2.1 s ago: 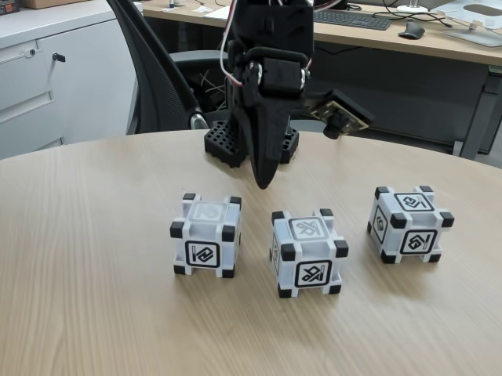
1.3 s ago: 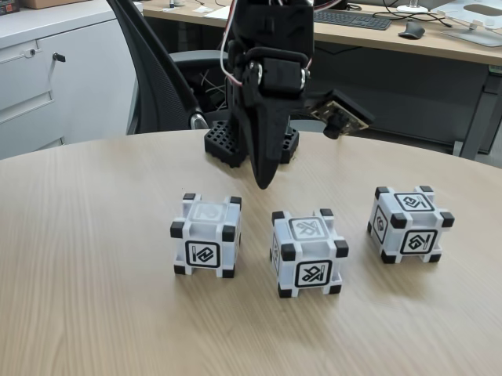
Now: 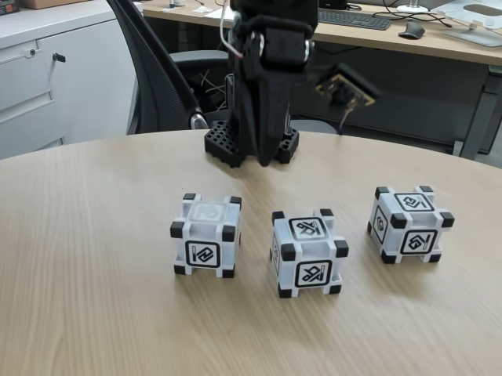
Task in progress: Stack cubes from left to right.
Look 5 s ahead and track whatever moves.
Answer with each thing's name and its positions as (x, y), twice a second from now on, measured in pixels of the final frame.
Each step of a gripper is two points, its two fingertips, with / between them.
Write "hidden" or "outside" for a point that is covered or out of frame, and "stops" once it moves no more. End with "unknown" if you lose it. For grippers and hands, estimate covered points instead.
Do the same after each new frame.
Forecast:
white cube with black corners and knot symbol: (410, 224) (410, 224) (410, 224) (410, 224) (410, 224) (410, 224) (410, 224) (409, 222) (408, 218) (413, 216) (380, 195)
gripper: (268, 173)/(268, 173) (276, 161)/(276, 161) (279, 185)/(279, 185) (374, 168)/(374, 168) (396, 159)/(448, 186) (391, 158)/(467, 208) (371, 178)/(430, 250) (374, 188)/(426, 265) (380, 211)/(406, 248) (382, 211)/(408, 245) (392, 198)/(424, 224)

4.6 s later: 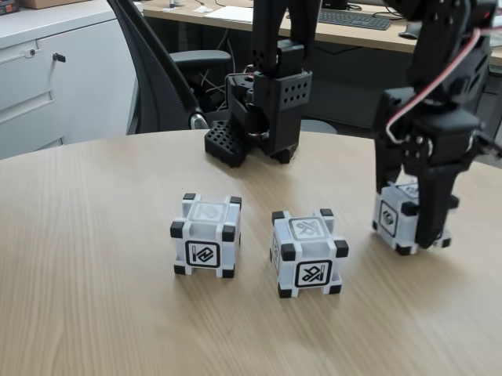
white cube with black corners and knot symbol: (414, 215) (372, 190) (329, 166) (204, 158) (198, 154) (208, 167) (209, 176) (206, 185) stops
gripper: (386, 209)/(412, 242) (378, 201)/(407, 227) (318, 184)/(338, 198) (197, 178)/(183, 190) (197, 167)/(178, 185) (210, 172)/(195, 203) (211, 173)/(195, 205) (210, 169)/(187, 224) (243, 170)/(232, 236) (307, 169)/(331, 234) (304, 181)/(326, 258)

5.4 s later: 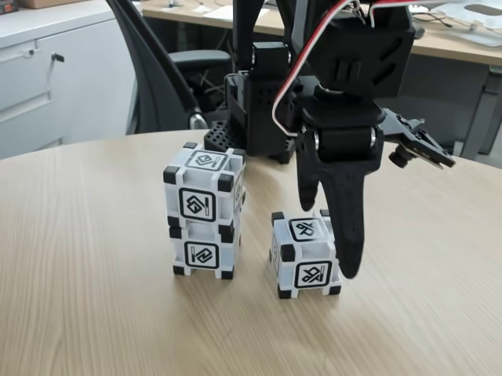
white cube with black corners and crossed symbol: (308, 252) (308, 252) (305, 247) (311, 228) (326, 174) (280, 149) (234, 124) (208, 109) (212, 110) (217, 115) (225, 134)
gripper: (312, 206)/(338, 284) (314, 214)/(341, 294) (308, 231)/(317, 271) (316, 222)/(328, 259) (339, 167)/(366, 178) (276, 135)/(294, 128) (218, 131)/(210, 129) (229, 128)/(218, 136) (232, 124)/(225, 137) stops

